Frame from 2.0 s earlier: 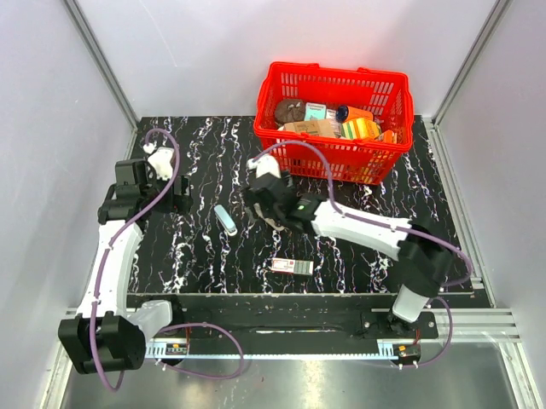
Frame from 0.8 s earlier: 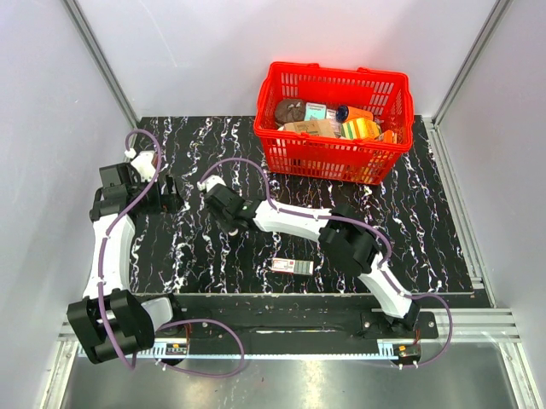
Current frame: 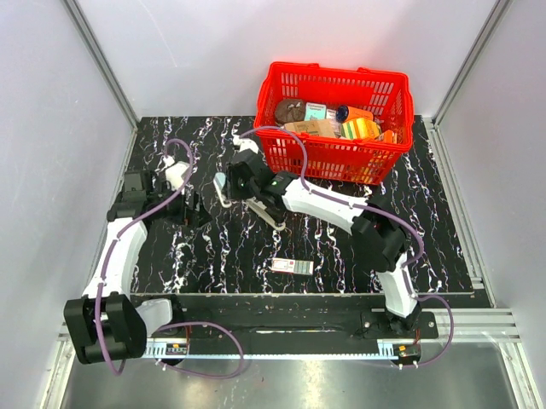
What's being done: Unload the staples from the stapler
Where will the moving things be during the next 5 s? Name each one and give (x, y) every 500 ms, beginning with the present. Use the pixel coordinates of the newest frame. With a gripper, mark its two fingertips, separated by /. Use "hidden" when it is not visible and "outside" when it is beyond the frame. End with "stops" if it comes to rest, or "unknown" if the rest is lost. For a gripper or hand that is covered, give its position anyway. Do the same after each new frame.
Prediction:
light blue stapler: (223, 189) (219, 197) (217, 191) (220, 195) (224, 205) (224, 210) (221, 206) (225, 186) (226, 189) (229, 197) (231, 206)
left gripper: (209, 222)/(204, 203) (219, 216)/(215, 197) (219, 213)/(216, 196) (219, 215)/(218, 200) (217, 217)/(219, 204) (215, 218)/(218, 208) (216, 218)/(218, 208) (219, 205)/(220, 194) (219, 209)/(221, 197) (215, 211)/(219, 198) (219, 215)/(222, 203)
right gripper: (228, 197)/(226, 180) (225, 204)/(224, 187) (223, 202)/(224, 184) (224, 208)/(227, 189) (230, 219)/(232, 201) (239, 226)/(238, 210) (241, 226)/(241, 210) (221, 213)/(229, 198) (218, 205)/(228, 191) (224, 211)/(231, 197) (235, 223)/(236, 208)

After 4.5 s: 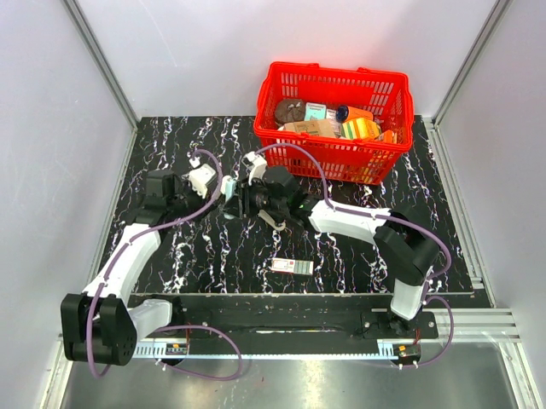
light blue stapler: (229, 196) (231, 205) (231, 212) (225, 212) (223, 219) (221, 224) stops
beige and black stapler: (265, 213) (265, 213) (265, 213) (265, 213) (265, 213) (265, 213) (265, 213) (265, 213) (265, 213) (263, 209) (257, 196)
left gripper: (215, 210)/(219, 198) (218, 214)/(222, 202) (223, 219)/(225, 207) (220, 217)/(219, 203) (206, 204)/(203, 194) (194, 193)/(189, 186) (195, 192)/(190, 186) (197, 190)/(193, 184) (203, 195)/(199, 188) (212, 202)/(209, 194) (230, 213)/(226, 204)
right gripper: (224, 210)/(230, 196) (234, 222)/(236, 207) (241, 229)/(238, 213) (232, 223)/(234, 210) (224, 223)/(232, 215) (216, 223)/(230, 219) (214, 224)/(237, 216) (248, 212)/(270, 208) (258, 221)/(276, 214) (264, 219)/(272, 211) (260, 206)/(260, 193)

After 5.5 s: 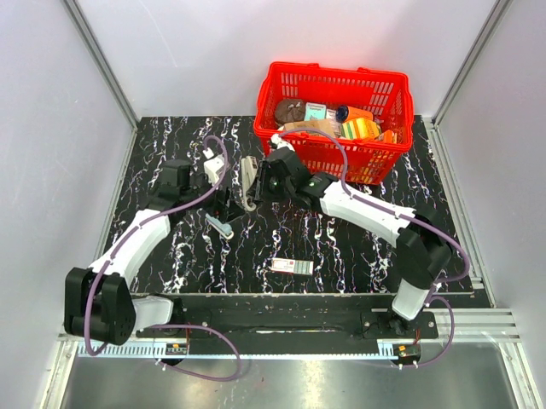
beige and black stapler: (249, 183) (247, 183) (253, 186) (262, 194) (272, 204) (280, 213) (286, 190) (290, 193) hidden (293, 214) (293, 214)
left gripper: (243, 216)/(240, 203) (251, 216)/(249, 199) (250, 213)/(251, 198) (254, 206)/(256, 193) (260, 206)/(263, 196) (270, 215)/(271, 204) (274, 206)/(275, 193) (250, 212)/(251, 200) (230, 206)/(229, 199) (221, 205)/(219, 199) (212, 205)/(210, 199)
right gripper: (252, 199)/(254, 184) (247, 202)/(253, 187) (254, 207)/(258, 192) (263, 220)/(267, 206) (274, 236)/(278, 221) (287, 247)/(287, 232) (293, 222)/(291, 207) (298, 225)/(301, 215) (295, 232)/(308, 227) (286, 227)/(306, 221) (263, 237)/(278, 229)

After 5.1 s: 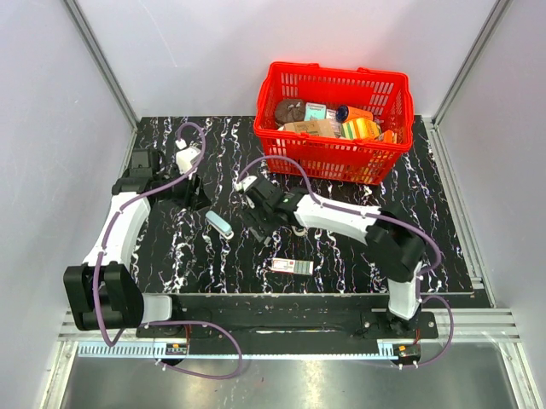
left gripper: (211, 205)/(208, 199) (209, 205)/(206, 198) (207, 204)/(203, 197) (206, 204)/(203, 197) (221, 205)/(220, 198) (239, 214)/(242, 206) (237, 221)/(243, 214) (235, 223)/(242, 215) stops
right gripper: (258, 240)/(271, 232) (255, 239)/(267, 232) (258, 235)/(264, 233) (258, 235)/(263, 233) (273, 235)/(277, 233) (297, 242)/(302, 241) (301, 252)/(306, 251) (299, 259)/(304, 258) (298, 264)/(303, 263) (296, 268)/(301, 267) (296, 271)/(301, 270)

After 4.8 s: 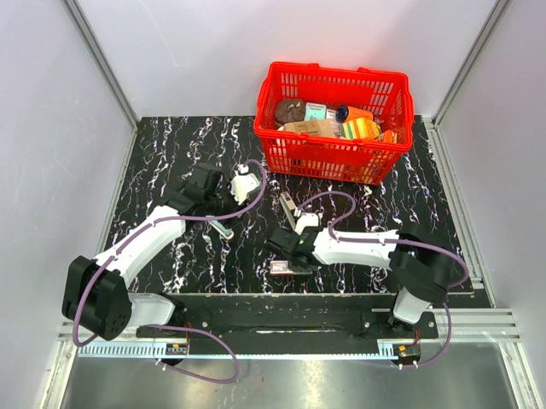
left gripper: (234, 224)/(241, 216) (234, 224)/(241, 216) (234, 224)/(241, 216) (234, 224)/(241, 216) (234, 225)/(241, 217) (235, 225)/(241, 218) (238, 228)/(246, 221) (248, 236)/(258, 228) (257, 243)/(270, 235) (263, 248)/(275, 240) (262, 246)/(273, 240)
right gripper: (296, 271)/(301, 270) (295, 272)/(300, 271) (296, 272)/(302, 271) (297, 272)/(302, 271) (296, 272)/(303, 271) (294, 269)/(303, 269) (294, 262)/(304, 260) (299, 252)/(304, 243) (304, 243)/(304, 225) (314, 242)/(312, 222) (319, 242)/(318, 222)

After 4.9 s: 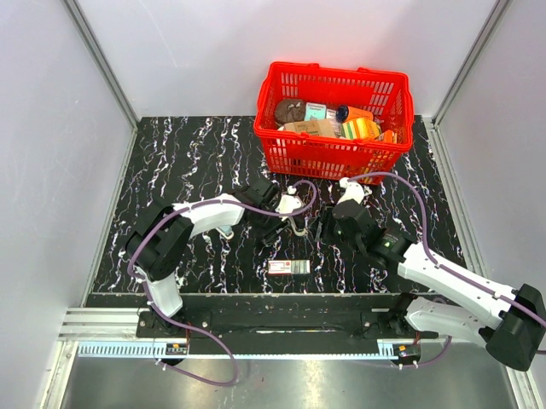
left gripper: (262, 246)/(273, 239) (265, 243)/(270, 240) (264, 234)/(269, 232) (269, 204)/(272, 201) (274, 174)/(275, 171) (275, 166)/(276, 162) (275, 166)/(276, 163) (276, 167)/(277, 162) (264, 196)/(270, 193) (253, 226)/(262, 220) (252, 234)/(262, 226)
right gripper: (319, 242)/(317, 222) (321, 243)/(321, 222) (322, 239)/(322, 218) (301, 213)/(303, 199) (280, 187)/(282, 180) (272, 177)/(275, 171) (270, 173)/(273, 169) (276, 180)/(278, 176) (298, 225)/(302, 223) (305, 260)/(310, 260) (303, 265)/(308, 265)

